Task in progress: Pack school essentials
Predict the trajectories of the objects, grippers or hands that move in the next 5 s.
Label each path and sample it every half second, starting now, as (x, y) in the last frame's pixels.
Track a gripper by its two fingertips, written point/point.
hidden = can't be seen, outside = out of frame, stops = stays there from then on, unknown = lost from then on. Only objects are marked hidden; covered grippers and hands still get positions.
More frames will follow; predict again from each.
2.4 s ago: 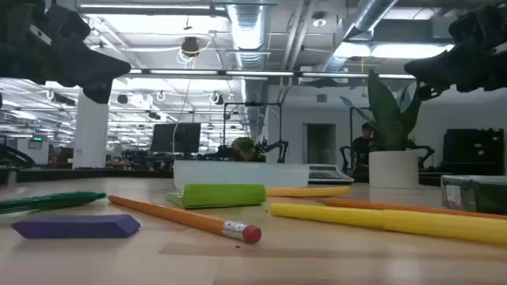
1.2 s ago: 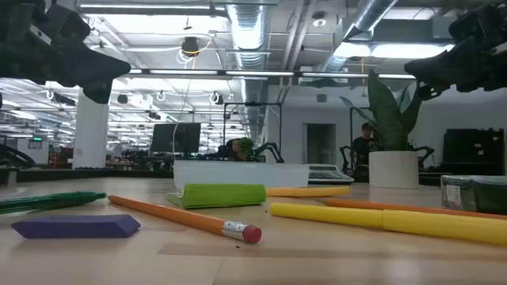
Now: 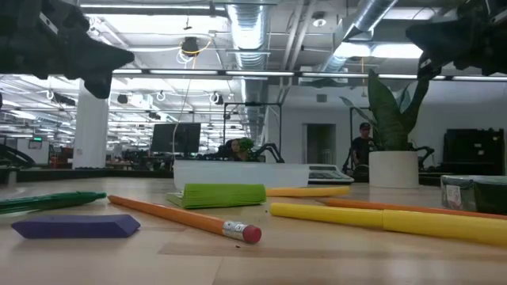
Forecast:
yellow-handled scissors: (288, 192) (288, 192) (288, 192) (288, 192) (288, 192) (288, 192) (288, 192) (287, 192) (293, 187) (300, 154) (277, 133)
robot's left gripper: (133, 57)/(133, 57) (139, 56)/(139, 56) (129, 11)/(128, 9) (131, 10)/outside (147, 13)/outside (156, 22)/outside (156, 22)/outside (156, 24)/outside (156, 25)/outside stops
robot's right gripper: (406, 33)/(403, 35) (405, 34)/(403, 37) (407, 11)/(396, 26) outside/(391, 19) (371, 107)/(370, 113) (339, 125)/(332, 130) (319, 164)/(310, 162) (326, 204)/(317, 198) (331, 206)/(330, 206) (338, 158)/(337, 158) (288, 116)/(288, 116)

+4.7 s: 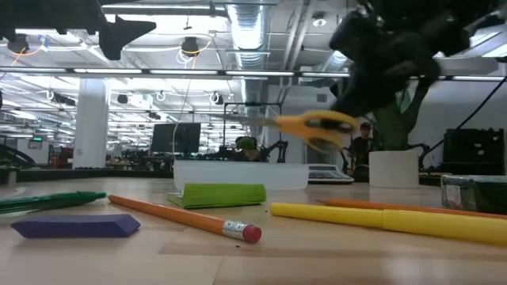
yellow-handled scissors: (296, 127) (265, 136) (259, 161) hidden hidden hidden hidden hidden hidden hidden hidden
orange pencil: (421, 210) (421, 210) (421, 210) (421, 210) (421, 210) (421, 210) (421, 210) (426, 209) (446, 206) stops
clear box with dark contents: (478, 195) (478, 195) (478, 195) (478, 195) (478, 195) (478, 195) (482, 195) (497, 195) hidden hidden hidden
robot's right gripper: (319, 125)/(319, 125) (274, 128)/(274, 127) (271, 171)/(270, 170) (269, 151)/(268, 147) (423, 136)/(410, 143) outside (405, 100)/(391, 124) (484, 213)/(454, 220) (449, 149)/(431, 157) (423, 215)/(417, 202) (431, 217)/(431, 216)

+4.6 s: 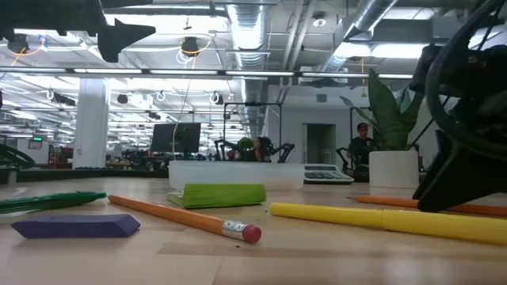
orange pencil: (446, 206) (447, 206) (448, 206) (448, 206) (448, 206) (444, 204) (421, 183) (368, 145) (274, 113) (244, 150) hidden
robot's right gripper: (425, 221)/(421, 209) (429, 212)/(429, 210) (385, 145)/(384, 145) (421, 146)/(416, 146) (471, 201)/(448, 199) (441, 224)/(434, 220) (422, 201)/(422, 201) (346, 137)/(346, 137) (257, 110)/(257, 110) (237, 150)/(237, 150) (231, 159)/(232, 158)

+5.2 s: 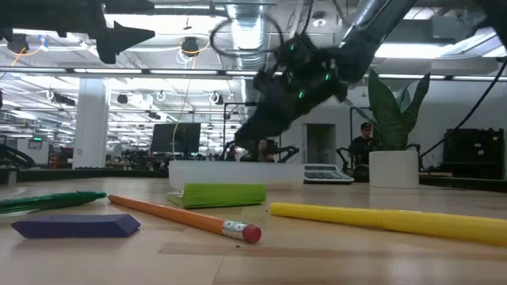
yellow marker: (394, 221) (394, 221) (394, 221) (394, 221) (381, 213) (343, 188) (293, 156) (247, 127) hidden hidden hidden
robot's left gripper: (155, 33)/(154, 9) (155, 34)/(154, 9) (155, 37)/(154, 13) (155, 39)/(154, 15) (154, 40)/(155, 16) stops
robot's right gripper: (234, 136)/(235, 140) (303, 142)/(301, 147) (307, 174)/(312, 176) (348, 253)/(353, 245) (356, 252)/(356, 249) (301, 161)/(302, 160) (243, 114)/(244, 113) (237, 133)/(236, 133) (232, 163)/(232, 163) (233, 154)/(235, 155) (214, 85)/(216, 94)

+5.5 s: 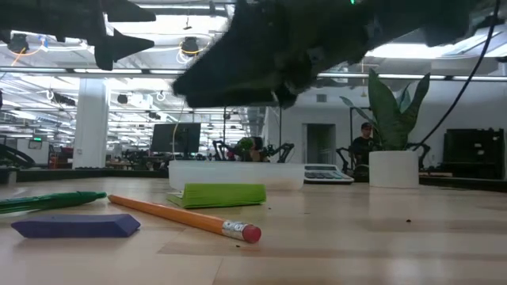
orange pencil: (185, 217) (185, 217) (186, 216) (188, 213) (189, 211) (196, 168) (193, 94) (212, 114) (231, 134) hidden hidden
green pen: (44, 202) (44, 202) (42, 202) (37, 202) (32, 202) stops
robot's right gripper: (174, 93)/(189, 104) (122, 165)/(151, 166) (150, 192)/(175, 190) (172, 258)/(191, 249) (187, 245)/(189, 244) (177, 166)/(179, 165) (188, 95)/(190, 95) (247, 104)/(247, 104) (245, 122)/(245, 122) (241, 173)/(240, 173) (237, 151)/(236, 153)

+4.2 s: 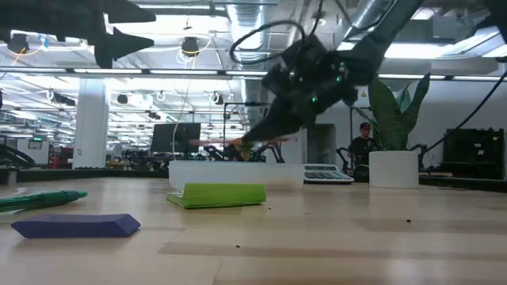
green pen: (32, 202) (32, 202) (32, 202) (32, 202) (32, 202) (32, 202) (57, 206) (90, 211) stops
green sticky note pad: (219, 196) (219, 196) (219, 196) (219, 196) (219, 196) (219, 196) (225, 195) (232, 193) stops
robot's left gripper: (154, 43)/(155, 21) (153, 44)/(156, 23) (153, 46)/(156, 25) (134, 91)/(125, 69) (58, 133)/(57, 132) outside (61, 219)/(61, 219) (230, 197)/(230, 197) (199, 126)/(199, 126) (170, 3)/(170, 3) outside
robot's right gripper: (242, 142)/(242, 142) (240, 172)/(240, 172) (231, 112)/(230, 118) (255, 39)/(245, 55) (275, 29)/(262, 48) (280, 35)/(267, 51) (283, 39)/(270, 55) (286, 52)/(273, 67) (225, 107)/(211, 121) (136, 155)/(126, 155) (129, 245)/(126, 234)

